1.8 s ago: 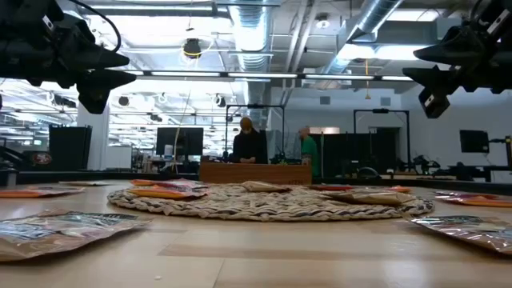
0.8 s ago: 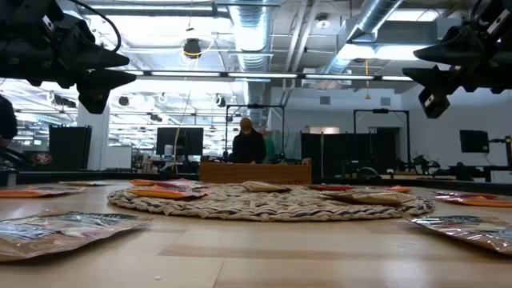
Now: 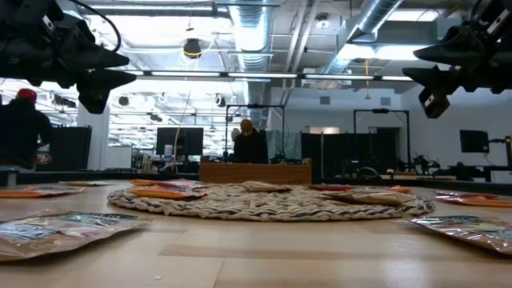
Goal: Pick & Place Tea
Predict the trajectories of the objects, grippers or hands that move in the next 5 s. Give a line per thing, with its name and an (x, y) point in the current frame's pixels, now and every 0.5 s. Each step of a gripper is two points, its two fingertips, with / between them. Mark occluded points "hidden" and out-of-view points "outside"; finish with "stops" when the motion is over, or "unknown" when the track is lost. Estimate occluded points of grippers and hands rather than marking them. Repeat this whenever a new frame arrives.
robot's right gripper: (412, 58)/(403, 72) (412, 58)/(403, 72) (408, 49)/(400, 63) (399, 24)/(396, 34) (359, 42)/(358, 45) (349, 74)/(348, 75) (354, 99)/(350, 98) (353, 101)/(355, 100) (358, 98)/(357, 101) (340, 138)/(337, 135) (326, 150)/(323, 146)

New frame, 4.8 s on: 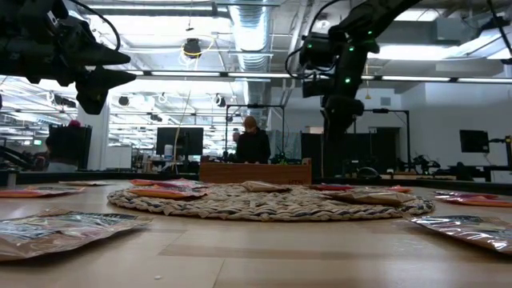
robot's right gripper: (327, 148)/(323, 144) (335, 153)/(332, 150) (337, 170)/(336, 169) (332, 173)/(332, 172) (337, 183)/(337, 180) (339, 186)/(340, 183) (343, 186)/(344, 184) (345, 186)/(346, 185) (347, 186)/(347, 186) (346, 186)/(346, 186) (342, 186)/(343, 186)

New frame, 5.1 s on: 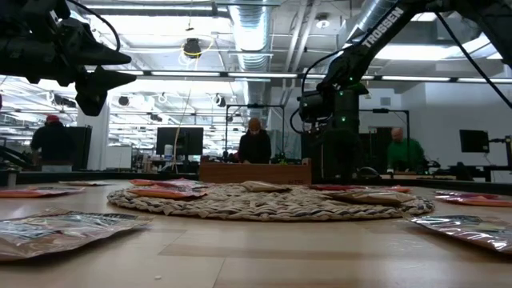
pink tea packet: (346, 186) (346, 186) (346, 186) (346, 186) (348, 186) (352, 185) (351, 185) (348, 185) (345, 176) (343, 165) (328, 139)
robot's right gripper: (343, 185)/(344, 186) (331, 161)/(331, 163) (335, 169)/(335, 170) (339, 184)/(339, 184) (341, 186)/(341, 185) (345, 191)/(347, 190) (346, 191)/(347, 190) (347, 191)/(347, 191) (342, 179)/(342, 179) (339, 154)/(339, 154) (328, 126)/(328, 126)

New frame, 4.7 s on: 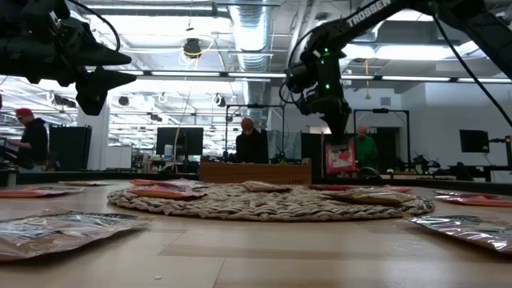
pink tea packet: (340, 157) (319, 126) (299, 116) (289, 116) (289, 131) (290, 144) (291, 150) (290, 151) (292, 156) (294, 162) (294, 163)
robot's right gripper: (338, 144)/(338, 144) (317, 112)/(317, 112) (296, 99)/(296, 99) (287, 99)/(287, 99) (289, 118)/(289, 118) (289, 131)/(289, 131) (293, 140)/(293, 140) (292, 139)/(292, 139) (293, 140)/(293, 140) (293, 152)/(293, 152) (292, 151)/(292, 151)

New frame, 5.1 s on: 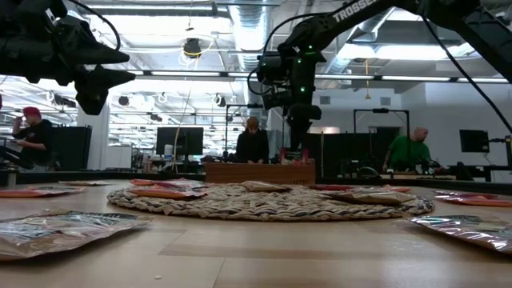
robot's right gripper: (292, 150)/(292, 150) (292, 151)/(290, 150) (292, 139)/(292, 136) (330, 128)/(333, 136) (330, 103)/(327, 112) (390, 99)/(388, 106) (433, 142)/(430, 148) (452, 163)/(448, 168) (456, 173)/(450, 177) (457, 194)/(451, 195) (459, 199)/(455, 198)

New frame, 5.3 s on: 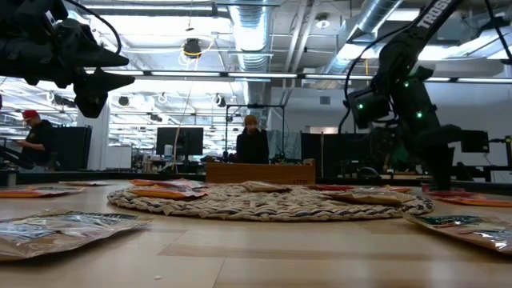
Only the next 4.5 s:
red tea packet: (450, 192) (458, 174) (406, 119) (342, 117) (298, 114) (292, 138) (294, 158) (296, 159) stops
robot's right gripper: (445, 192)/(445, 192) (456, 163)/(456, 163) (409, 109)/(409, 109) (344, 108)/(344, 108) (302, 107)/(302, 107) (294, 129)/(294, 129) (294, 149)/(294, 149) (296, 150)/(296, 150) (301, 150)/(301, 150) (300, 150)/(300, 150)

